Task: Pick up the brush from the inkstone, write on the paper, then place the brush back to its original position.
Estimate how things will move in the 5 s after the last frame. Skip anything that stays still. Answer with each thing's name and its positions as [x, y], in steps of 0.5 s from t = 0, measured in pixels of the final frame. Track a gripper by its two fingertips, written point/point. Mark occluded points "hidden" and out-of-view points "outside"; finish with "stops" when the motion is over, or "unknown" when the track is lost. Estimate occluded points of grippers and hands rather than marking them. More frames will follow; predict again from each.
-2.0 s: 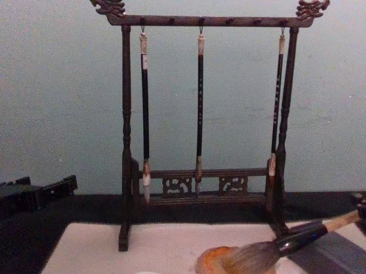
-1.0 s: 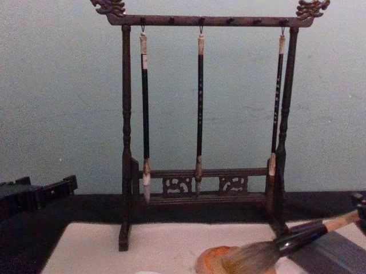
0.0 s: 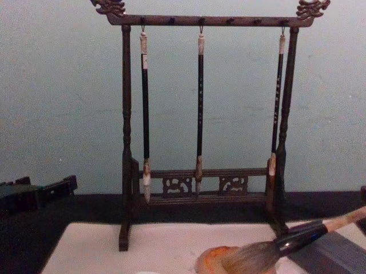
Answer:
right gripper: [365, 208]/[364, 192] outside outside outside outside outside outside [365, 214]/[361, 187] [365, 214]/[355, 184] [365, 214]/[354, 184] [365, 205]/[356, 188]

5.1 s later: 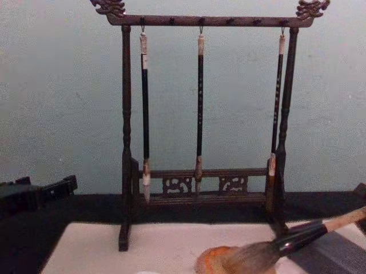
large calligraphy brush: [315, 231] [317, 227] [319, 222] [315, 208] [301, 195] [263, 210] [226, 237] [233, 246] [286, 243] [329, 230] [299, 216]
right gripper: [365, 203]/[357, 189] [365, 196]/[361, 188] [365, 190]/[364, 183] [361, 167]/[361, 166] [345, 137]/[348, 142] [293, 131]/[300, 134] [246, 153]/[253, 154] [252, 164]/[259, 162] [308, 164]/[314, 163] [355, 158]/[356, 159] [330, 138]/[333, 141]

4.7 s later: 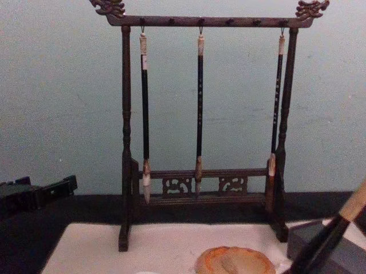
large calligraphy brush: [340, 223] [272, 211] [237, 248] [257, 264] [273, 244] [290, 224] [287, 216] [252, 256] [277, 273] [302, 243] [312, 191]
right gripper: [365, 154]/[365, 156] [305, 128]/[312, 131] [264, 171]/[270, 171] [288, 192]/[293, 191] [306, 170]/[312, 170] [325, 147]/[331, 150] [324, 135]/[330, 138] [283, 176]/[290, 177] [312, 203]/[318, 202] [344, 179]/[348, 180] [359, 133]/[361, 137]

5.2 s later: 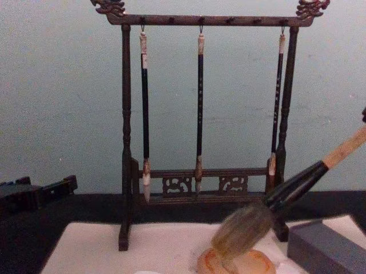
large calligraphy brush: [317, 171] [309, 172] [304, 188] [305, 203] [308, 216] [310, 219] [312, 221] [313, 227] stops
right gripper: [365, 114]/[365, 119] [356, 122]/[358, 128] [349, 143]/[352, 149] [349, 160]/[352, 166] [352, 174]/[354, 179] [353, 178]/[355, 183] [354, 181]/[357, 188] [365, 203]/[355, 172] [365, 204]/[363, 172] outside outside

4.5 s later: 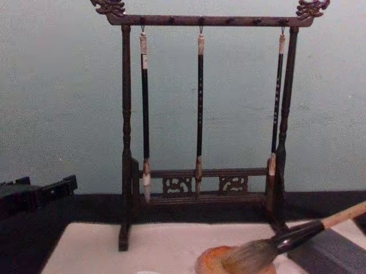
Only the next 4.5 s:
right gripper: outside outside outside outside outside [311, 235]/[342, 195] [297, 255]/[332, 214] [294, 260]/[329, 217] stops

